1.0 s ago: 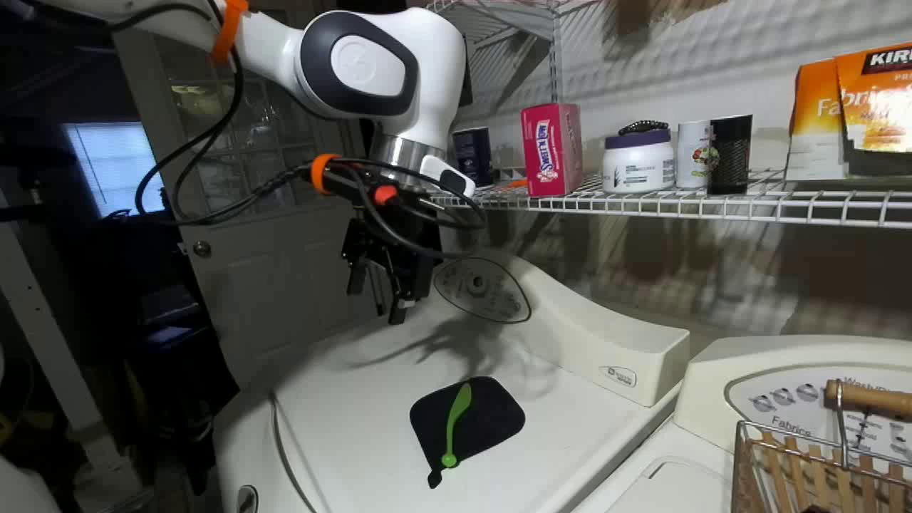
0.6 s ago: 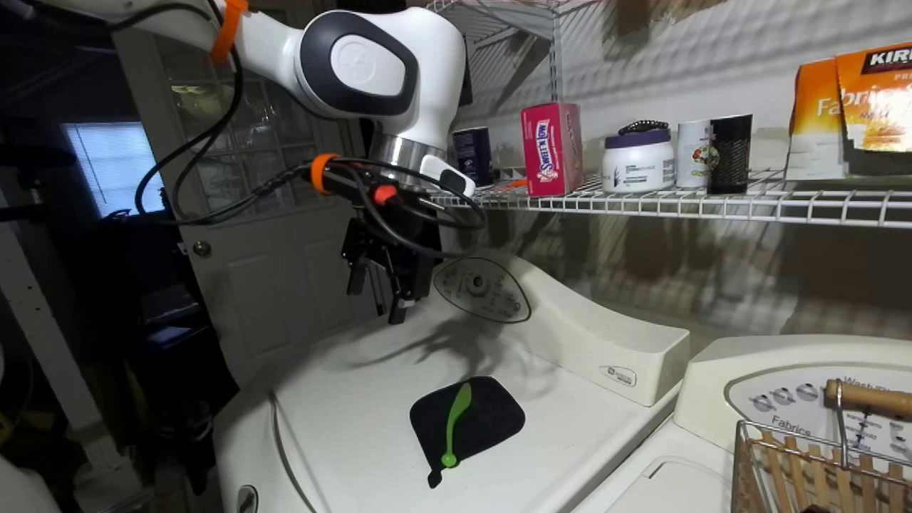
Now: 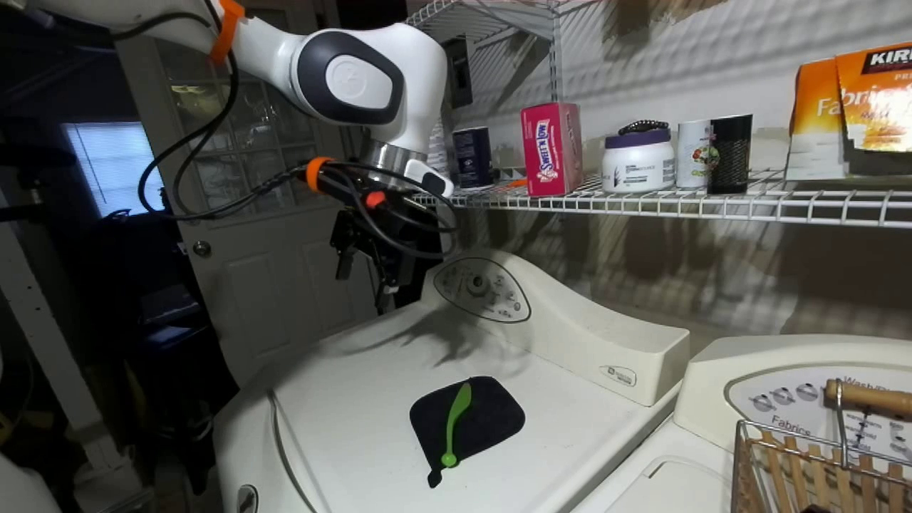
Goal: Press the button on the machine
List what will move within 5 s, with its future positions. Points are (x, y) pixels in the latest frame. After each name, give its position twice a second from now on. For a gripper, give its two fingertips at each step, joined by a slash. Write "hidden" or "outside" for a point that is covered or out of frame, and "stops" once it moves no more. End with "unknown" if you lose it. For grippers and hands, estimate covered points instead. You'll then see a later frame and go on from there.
gripper: (383, 307)/(347, 282) (379, 286)/(352, 259) (395, 292)/(371, 267) (393, 290)/(368, 267) (391, 286)/(366, 262) (401, 294)/(389, 280) (416, 292)/(416, 291) (433, 294)/(432, 294) (442, 298)/(442, 297) (448, 297)/(448, 296) (450, 295)/(450, 295)

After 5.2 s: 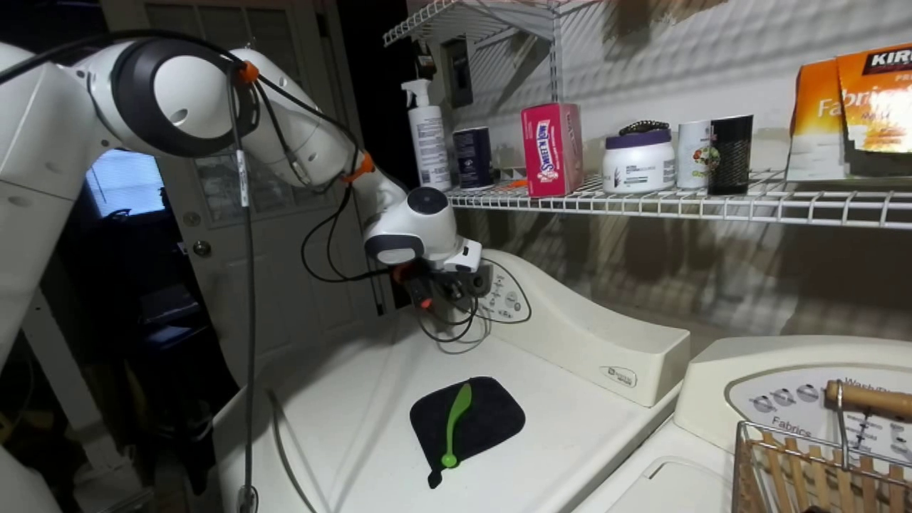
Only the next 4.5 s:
gripper: (450, 296)/(450, 296) (453, 296)/(453, 296) (452, 296)/(452, 296) (454, 297)/(454, 297) (455, 297)/(454, 297) (455, 297)/(455, 296) (454, 296)/(454, 296) (441, 287)/(437, 281) (433, 282)/(416, 268) (437, 258)/(414, 256)

